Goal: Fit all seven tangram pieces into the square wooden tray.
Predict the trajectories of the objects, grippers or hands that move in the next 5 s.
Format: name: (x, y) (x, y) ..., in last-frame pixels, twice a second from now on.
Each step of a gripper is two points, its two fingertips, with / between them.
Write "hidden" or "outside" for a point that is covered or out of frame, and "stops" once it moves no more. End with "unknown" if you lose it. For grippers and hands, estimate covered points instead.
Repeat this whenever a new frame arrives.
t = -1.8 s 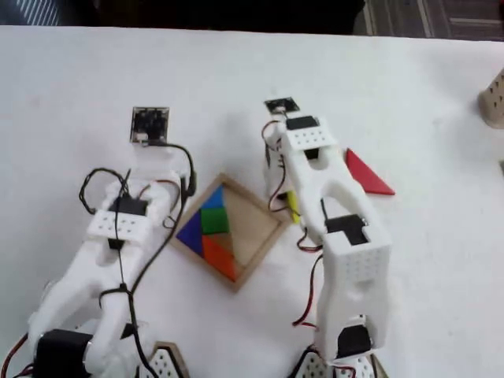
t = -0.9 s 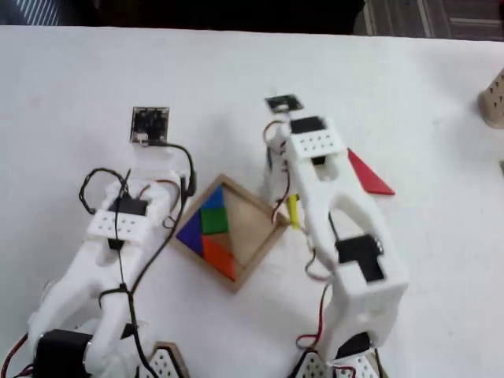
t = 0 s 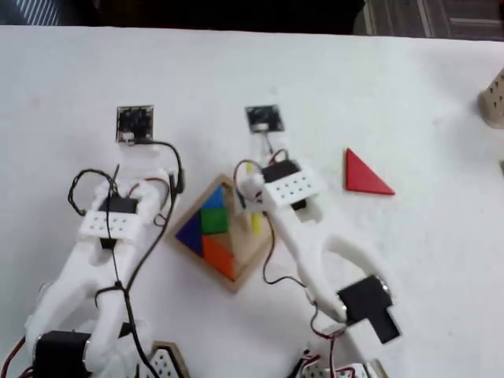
yellow triangle: (254, 199) (225, 202) (233, 201) (242, 200) (250, 199) (250, 200) (250, 200) hidden (251, 201) stops
green square: (214, 220) (214, 221) (219, 220) (224, 219) (228, 218) (228, 218) (226, 218) (216, 220) stops
right gripper: (249, 202)/(259, 200) (220, 204)/(231, 202) (233, 198)/(245, 197) (245, 193)/(260, 191) (257, 187)/(274, 185) (245, 200)/(263, 196) (233, 212)/(251, 207) (223, 215)/(239, 209) (238, 196)/(254, 192) (284, 166)/(301, 163) (281, 181)/(298, 177)

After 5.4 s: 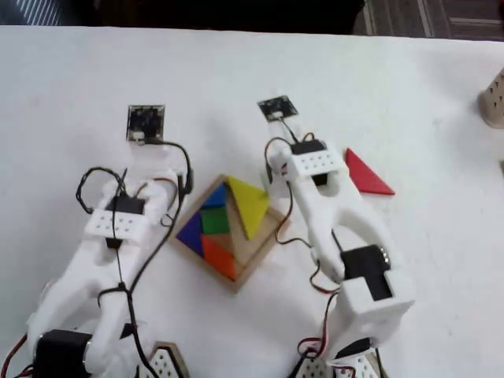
yellow triangle: (249, 202) (247, 204) (243, 209) (244, 211) (244, 213) (243, 211) (241, 205) (245, 196) (250, 188) (251, 188) (252, 192)
left gripper: (147, 196)/(157, 196) (147, 196)/(157, 196) (147, 196)/(157, 196) (143, 196)/(152, 196) (140, 195)/(150, 195) (140, 195)/(150, 195) (143, 195)/(153, 195) (160, 193)/(169, 194) (176, 192)/(186, 193) (211, 181)/(220, 183) (233, 176)/(242, 179)
right gripper: (280, 194)/(296, 188) (278, 195)/(294, 190) (277, 212)/(293, 206) (249, 215)/(275, 206) (236, 207)/(269, 199) (251, 198)/(282, 194) (272, 200)/(292, 194) (295, 197)/(317, 193) (318, 194)/(342, 192) (327, 193)/(351, 193) (331, 193)/(355, 193)

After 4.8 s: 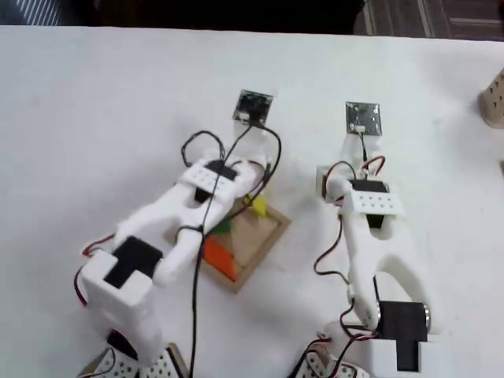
yellow triangle: (251, 188) (252, 197) (257, 212) (255, 214) (252, 218) (247, 223) (246, 223) (246, 220) (245, 210) stops
left gripper: (234, 173)/(243, 176) (232, 180)/(241, 183) (224, 203)/(234, 206) (238, 205)/(247, 208) (238, 204)/(247, 207) (229, 212)/(238, 216) (245, 245)/(253, 251) (237, 236)/(245, 242) (234, 226)/(242, 232) (227, 222)/(235, 227) (198, 215)/(206, 218)

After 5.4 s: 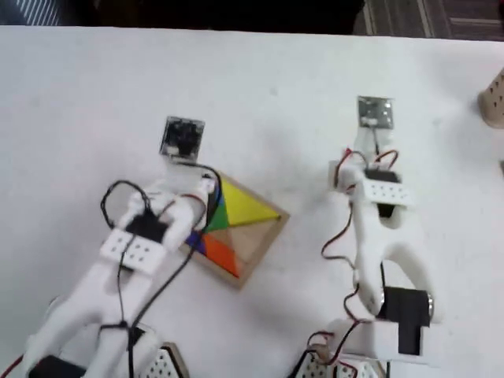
red triangle: (363, 177) (363, 177) (341, 197) (328, 209) (328, 209) (328, 209) hidden hidden hidden hidden hidden
left gripper: (174, 209)/(184, 211) (161, 186)/(171, 187) (158, 185)/(168, 186) stops
right gripper: (341, 187)/(365, 188) (370, 172)/(391, 177) (352, 195)/(374, 198) (335, 212)/(357, 212) (323, 216)/(345, 212) (320, 217)/(342, 209) (314, 222)/(339, 209) (308, 228)/(335, 209) (315, 225)/(342, 205) (309, 232)/(336, 211) (311, 230)/(338, 208)

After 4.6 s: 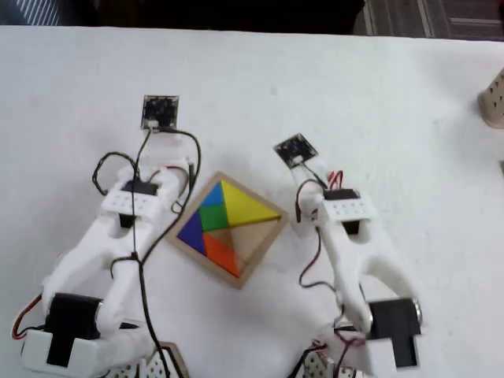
red triangle: hidden hidden (331, 202) (327, 195) (318, 182) (315, 171) (315, 171) (307, 169) (306, 167) stops
right gripper: (307, 235)/(335, 213) (312, 229)/(338, 207) (316, 224)/(342, 201) (317, 219)/(344, 199) (316, 215)/(344, 198) (311, 198)/(342, 187) (298, 169)/(332, 163) (287, 166)/(321, 159) stops

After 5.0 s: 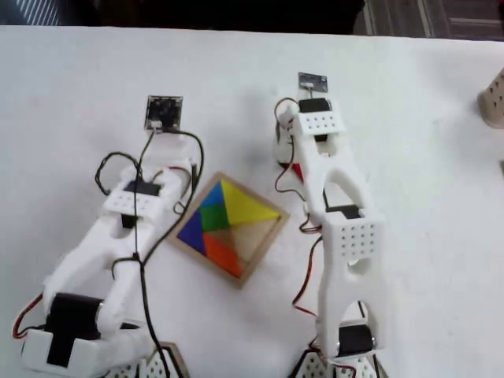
red triangle: (306, 165) (310, 163) (317, 161) (325, 158) (328, 157) (328, 162) (328, 168) (326, 172) (324, 176) (322, 180) (322, 207)
right gripper: (285, 165)/(320, 161) (293, 163)/(328, 161) (299, 164)/(333, 165) (310, 169)/(341, 172) (312, 145)/(346, 146) (315, 160)/(344, 158) (318, 175)/(343, 169) (320, 174)/(342, 169) (321, 168)/(342, 165) (322, 163)/(341, 161) (324, 190)/(343, 187)

